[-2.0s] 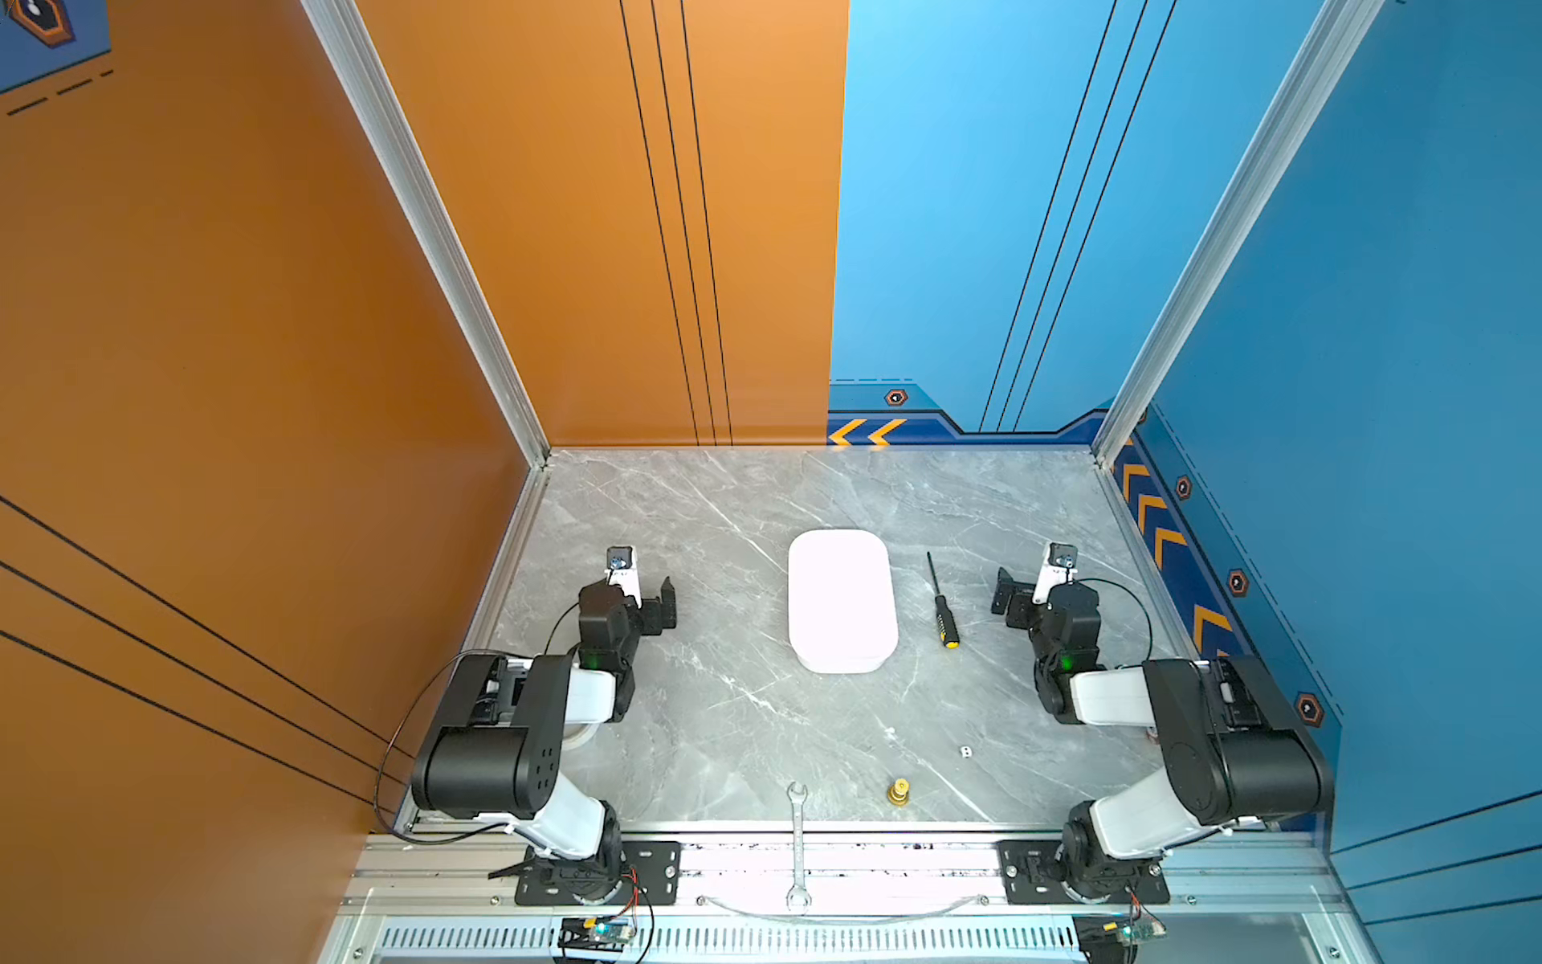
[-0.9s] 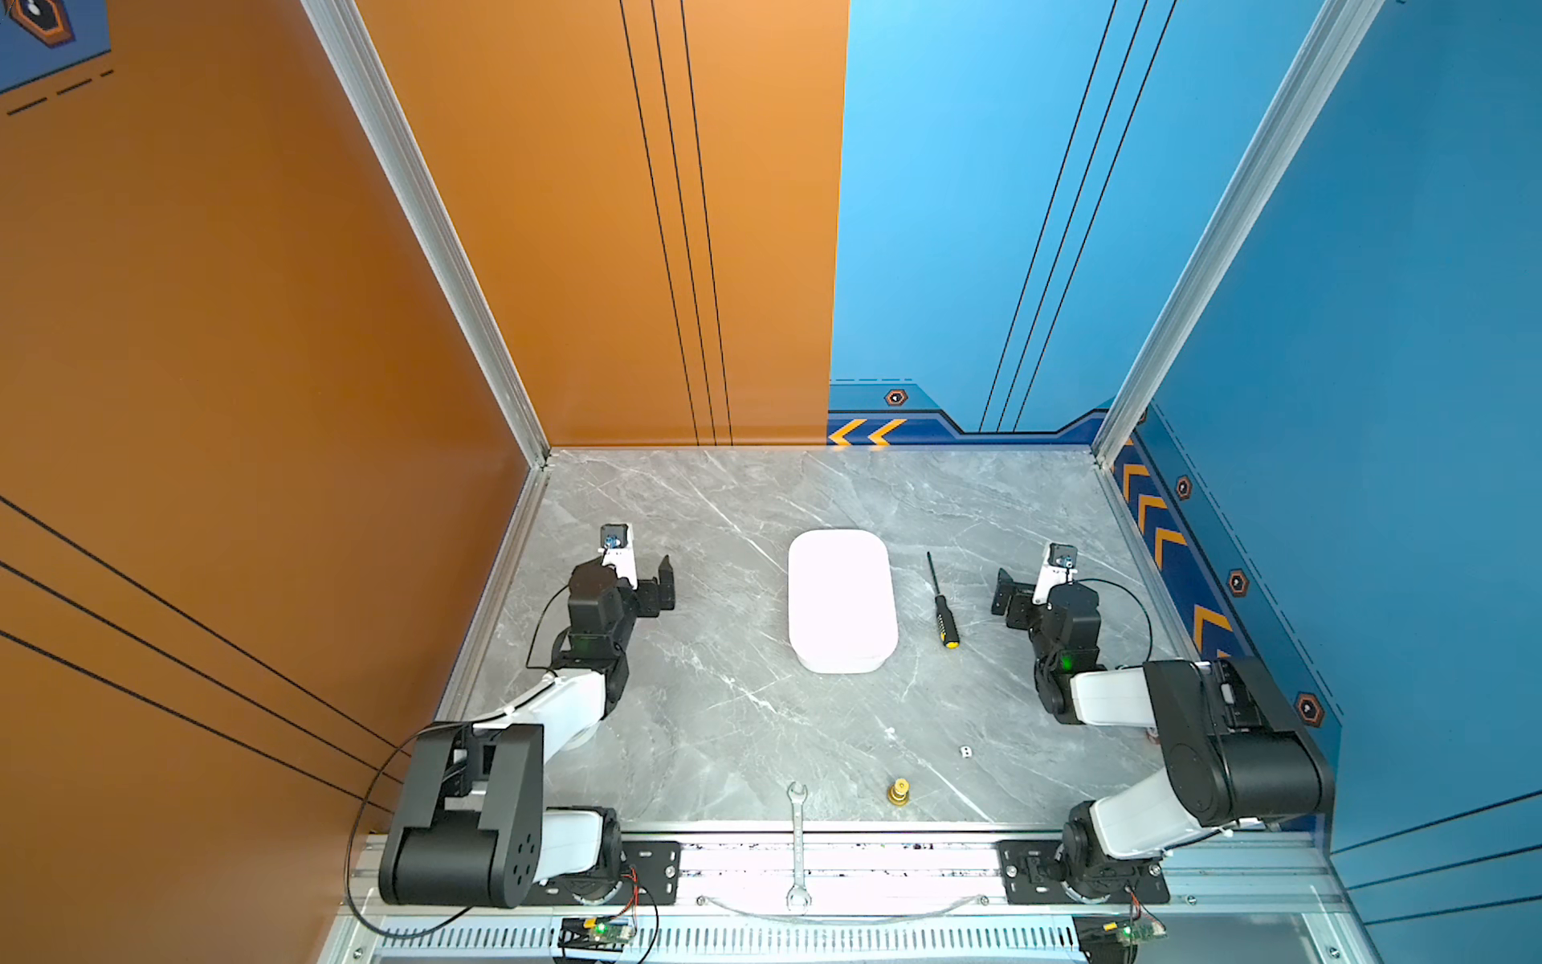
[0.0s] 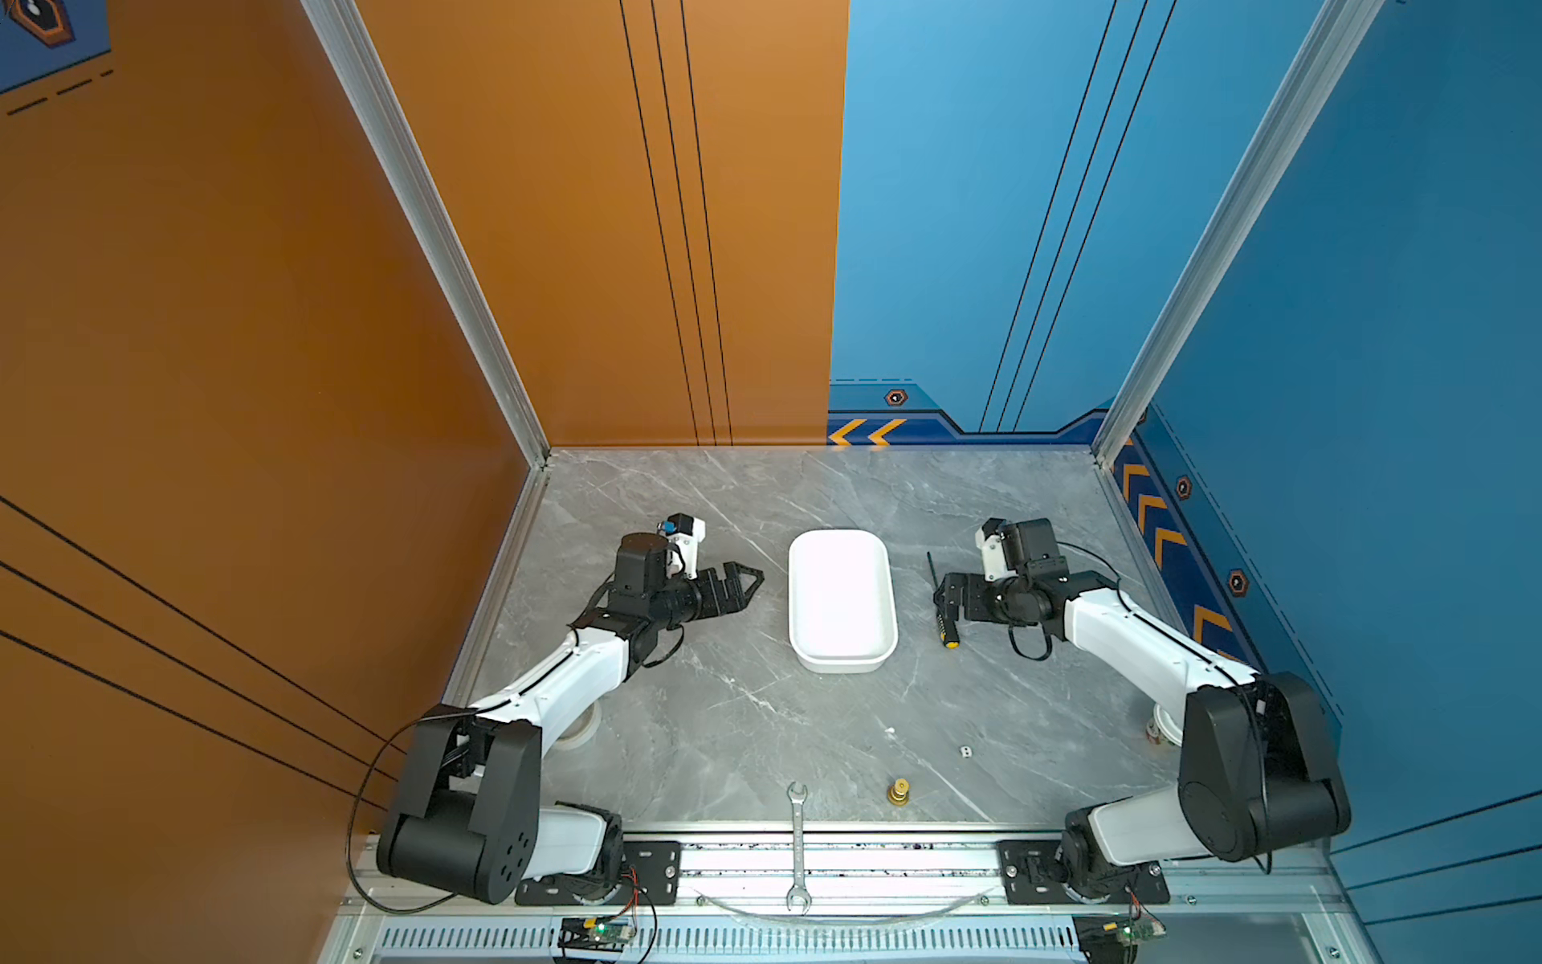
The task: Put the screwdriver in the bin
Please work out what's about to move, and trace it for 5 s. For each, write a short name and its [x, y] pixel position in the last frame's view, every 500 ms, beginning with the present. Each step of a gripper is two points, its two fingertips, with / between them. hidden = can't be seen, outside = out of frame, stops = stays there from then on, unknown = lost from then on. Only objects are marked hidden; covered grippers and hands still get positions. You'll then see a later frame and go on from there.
black and yellow screwdriver: [942, 607] [942, 607] [942, 607] [942, 607] [942, 607] [944, 604] [947, 576] [870, 574] [855, 590] [853, 594] [853, 603]
left gripper: [764, 574]/[747, 600] [772, 595]/[750, 616] [776, 602]/[752, 621] stops
right gripper: [937, 581]/[937, 610] [926, 604]/[932, 623] [928, 614]/[944, 626] [932, 619]/[954, 624] [937, 622]/[954, 622] [939, 620]/[956, 620] [940, 593]/[952, 600] [863, 590]/[875, 603] [846, 607]/[860, 615] [843, 611]/[860, 616] [843, 621]/[860, 623]

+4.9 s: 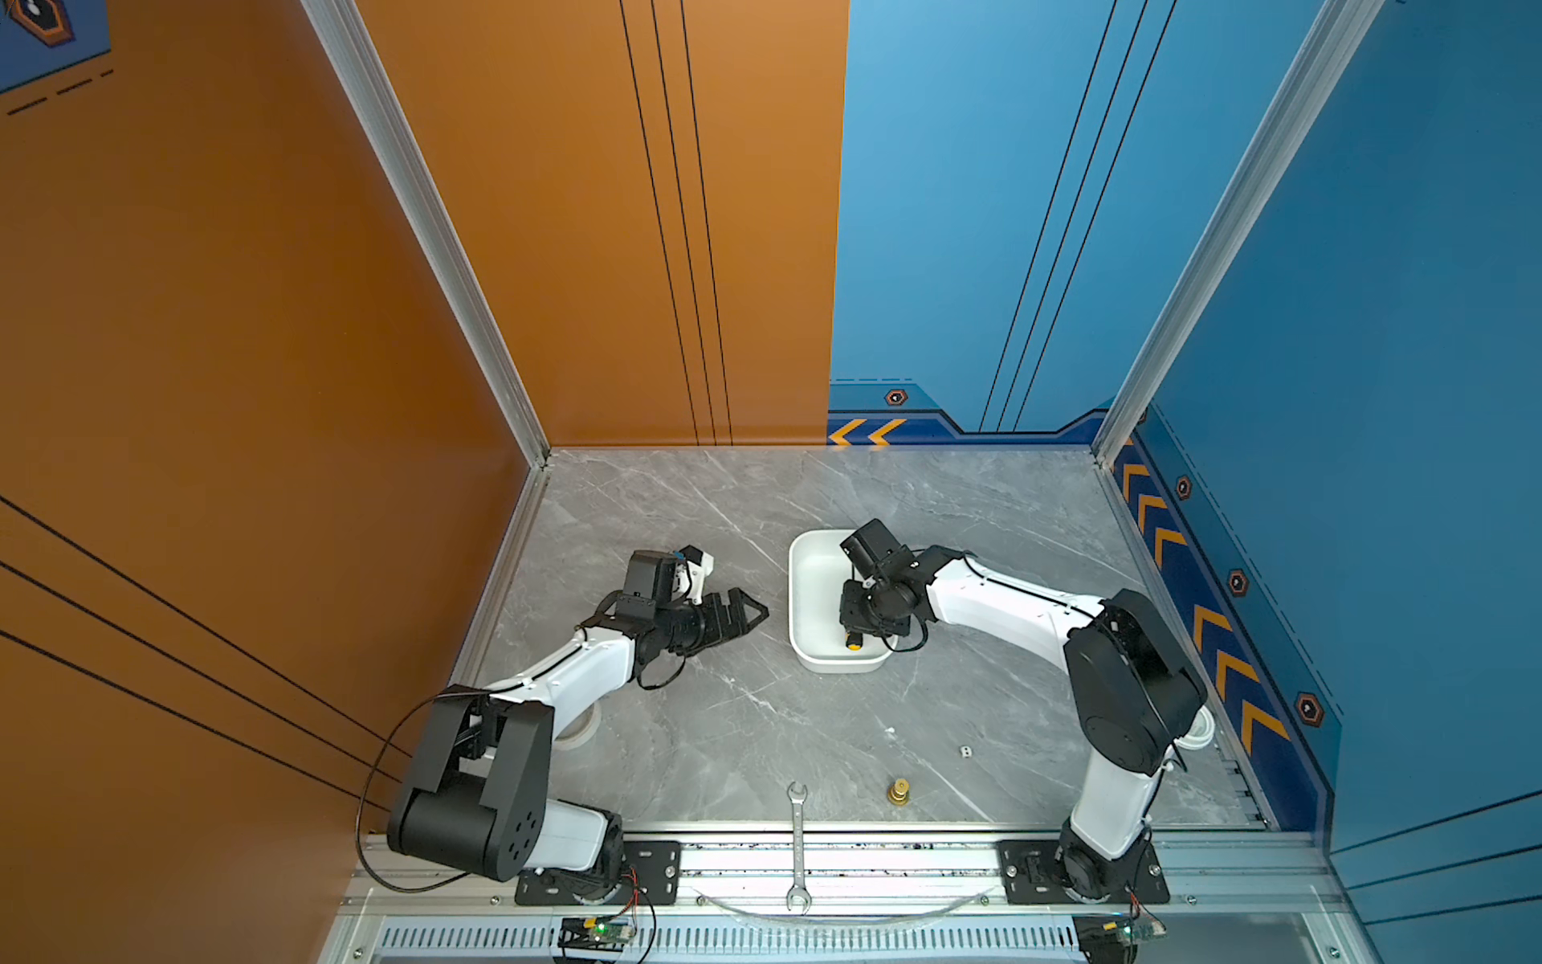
left gripper: [769, 612]/[747, 631] [769, 612]/[747, 631] [769, 612]/[747, 631] [769, 612]/[747, 631] [748, 588]/[733, 614] [691, 571]/[691, 596] [652, 584]/[658, 606] [648, 590]/[655, 610] [666, 593]/[671, 612] [676, 589]/[679, 608] [667, 574]/[673, 591]
right gripper: [843, 619]/[860, 622] [843, 629]/[860, 631] [843, 634]/[863, 636] [841, 634]/[865, 639] [836, 594]/[849, 615] [929, 562]/[937, 592] [1006, 576]/[1003, 603] [1009, 573]/[1004, 600] [1006, 567]/[1001, 592] stops

